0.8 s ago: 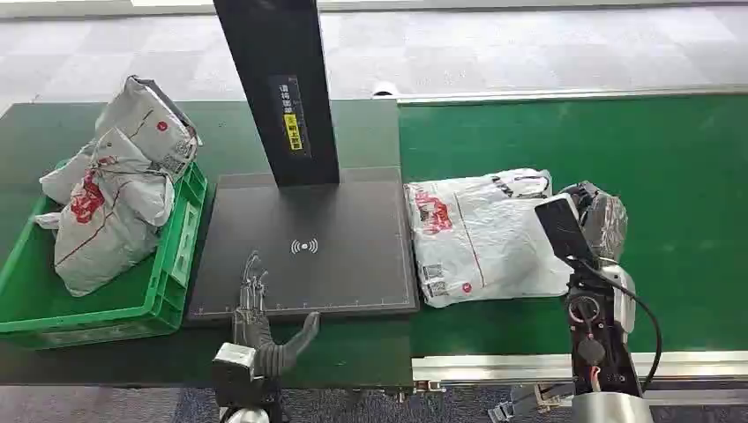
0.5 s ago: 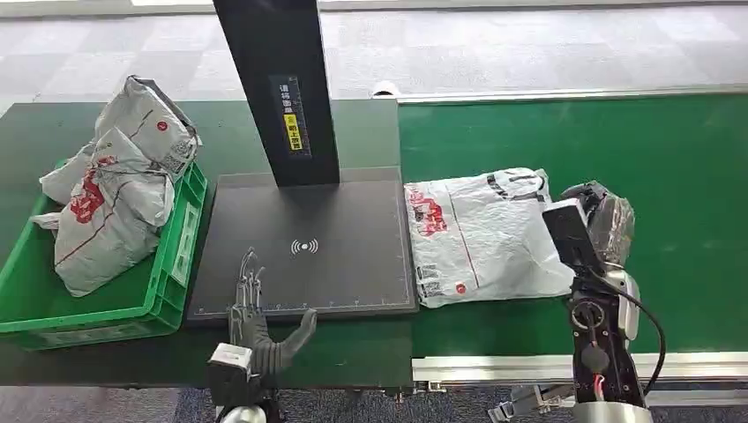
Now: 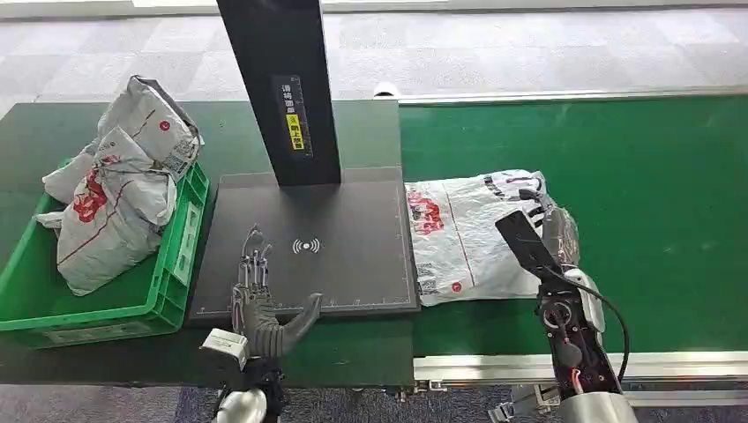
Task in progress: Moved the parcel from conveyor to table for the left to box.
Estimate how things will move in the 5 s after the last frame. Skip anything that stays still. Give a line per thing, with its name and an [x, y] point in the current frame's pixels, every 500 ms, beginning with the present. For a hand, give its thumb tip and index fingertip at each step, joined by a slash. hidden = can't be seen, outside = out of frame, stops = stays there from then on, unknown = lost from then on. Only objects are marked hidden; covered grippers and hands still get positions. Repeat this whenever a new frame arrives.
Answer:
white plastic parcel with red and black print: [480, 237] [480, 237] [479, 239] [477, 240] [486, 202] [485, 178] [299, 245] [290, 282] [294, 291] [292, 291] [282, 277]
left robot hand: [317, 297]/[256, 228] [323, 296]/[265, 221] [330, 298]/[276, 220] [331, 297]/[277, 221] [311, 294]/[247, 223] [291, 285]/[216, 222] [247, 261]/[158, 208] [219, 261]/[120, 215] [311, 289]/[252, 200] [352, 313]/[311, 215] [345, 300]/[315, 219]
right robot hand: [514, 243]/[524, 193] [493, 273]/[522, 229] [495, 291]/[518, 252] [496, 286]/[514, 256] [514, 216]/[522, 192] [547, 234]/[574, 208] [389, 237]/[395, 207] [351, 248]/[354, 196] [379, 261]/[436, 157] [472, 270]/[573, 168] [556, 307]/[652, 242]

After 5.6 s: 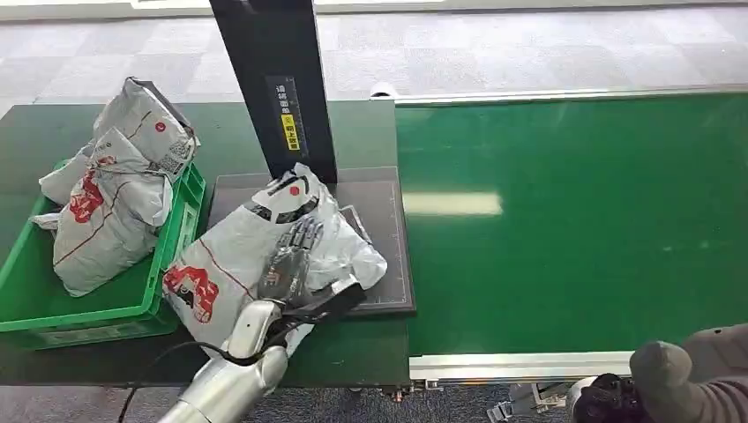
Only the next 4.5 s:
white plastic parcel with red and black print: [270, 259] [235, 245] [229, 247] [246, 243] [138, 160] [63, 114] [45, 129] [47, 175] [64, 175] [82, 175]
left robot hand: [337, 284]/[319, 224] [279, 255]/[260, 198] [266, 251]/[252, 215] [266, 237]/[253, 214] [136, 160]/[115, 139] [51, 112]/[26, 90] [40, 116]/[17, 89] [64, 161]/[33, 126] [53, 144]/[21, 121] [41, 126]/[9, 116]
right robot hand: [657, 351]/[746, 331] [665, 338]/[746, 319] [658, 323]/[746, 308] [645, 317]/[746, 295] [645, 314]/[746, 288] [634, 309]/[745, 278] [606, 300]/[741, 255] [573, 286]/[741, 195] [563, 283]/[714, 196] [554, 279]/[686, 197]

